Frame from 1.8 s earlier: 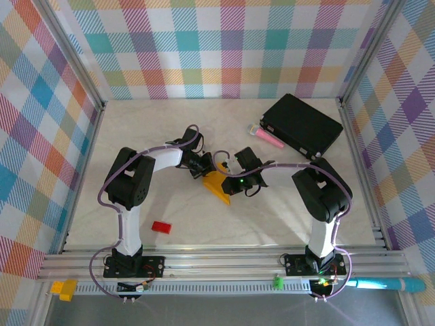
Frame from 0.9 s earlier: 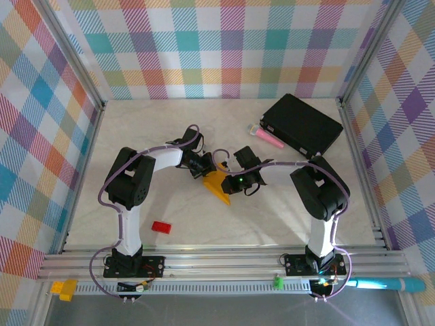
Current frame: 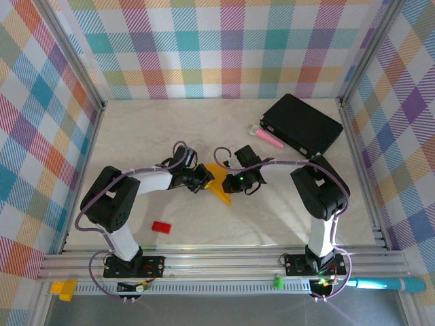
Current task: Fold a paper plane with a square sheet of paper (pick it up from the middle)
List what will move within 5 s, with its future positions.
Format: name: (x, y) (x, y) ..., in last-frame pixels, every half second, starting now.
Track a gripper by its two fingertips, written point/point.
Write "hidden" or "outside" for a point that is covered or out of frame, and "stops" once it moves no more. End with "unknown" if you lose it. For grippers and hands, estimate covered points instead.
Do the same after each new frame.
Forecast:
robot's left gripper: (213, 182)/(214, 180) (218, 186)/(218, 186) stops

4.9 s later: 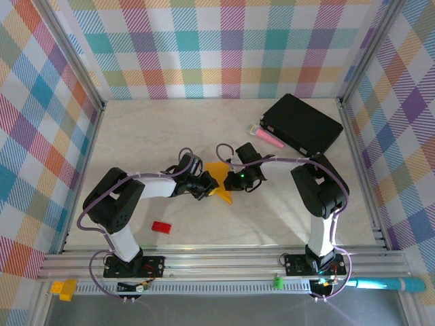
robot's right gripper: (226, 189)/(226, 189) (226, 188)/(226, 188) (227, 174)/(234, 175) (222, 188)/(223, 188) (221, 195)/(222, 195) (221, 196)/(222, 196) (225, 200)/(225, 201) (227, 198)/(229, 199) stops

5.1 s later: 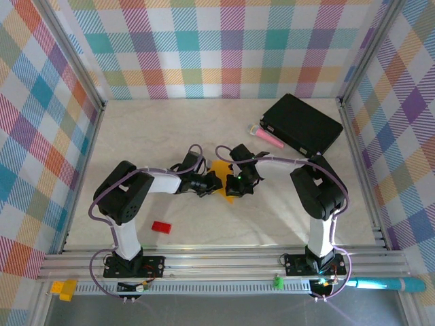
robot's left gripper: (221, 187)/(221, 187) (205, 176)/(207, 175) (200, 170)/(203, 168) (195, 175)/(209, 164) (201, 180)/(214, 167) (206, 189)/(216, 180) (211, 189)/(218, 183) (215, 185)/(221, 180) (213, 187)/(219, 182) stops
robot's right gripper: (230, 197)/(230, 197) (230, 197)/(230, 197) (231, 192)/(237, 192) (229, 184)/(234, 186) (230, 187)/(234, 189) stops

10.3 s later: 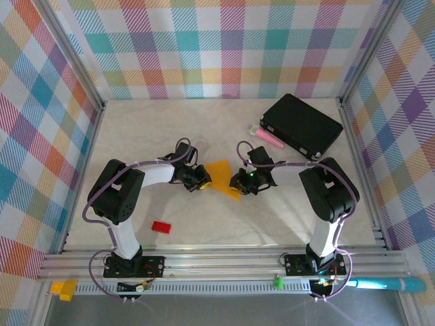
robot's left gripper: (208, 183)/(210, 182) (209, 182)/(209, 182) (210, 179)/(210, 179) (212, 173)/(212, 173) (214, 171)/(214, 171) (202, 174)/(208, 171) (198, 178)/(206, 171) (209, 179)/(216, 168) (215, 177)/(221, 168) (217, 177)/(222, 170) (217, 178)/(222, 173)
robot's right gripper: (230, 189)/(232, 191) (230, 189)/(232, 191) (229, 185)/(236, 188) (231, 180)/(242, 180) (227, 181)/(236, 180) (223, 184)/(229, 183) (225, 183)/(225, 183) (224, 176)/(224, 176) (224, 177)/(224, 177) (227, 180)/(230, 180) (230, 183)/(234, 183)

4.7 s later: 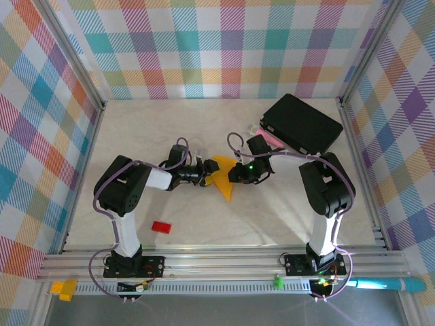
orange folded paper: (224, 175) (224, 175) (224, 176) (219, 173) (212, 166) stops
robot's left gripper: (217, 177)/(222, 170) (217, 179)/(221, 176) (218, 181)/(219, 180) (215, 177)/(215, 177) (211, 170)/(211, 170) (211, 171)/(212, 170) (210, 169)/(213, 166) (210, 169)/(210, 169) stops
robot's right gripper: (228, 181)/(232, 181) (230, 183)/(234, 184) (230, 183)/(234, 183) (232, 174)/(246, 171) (220, 187)/(228, 180) (219, 189)/(225, 184) (220, 188)/(225, 183) (220, 188)/(226, 183) (216, 183)/(224, 178) stops

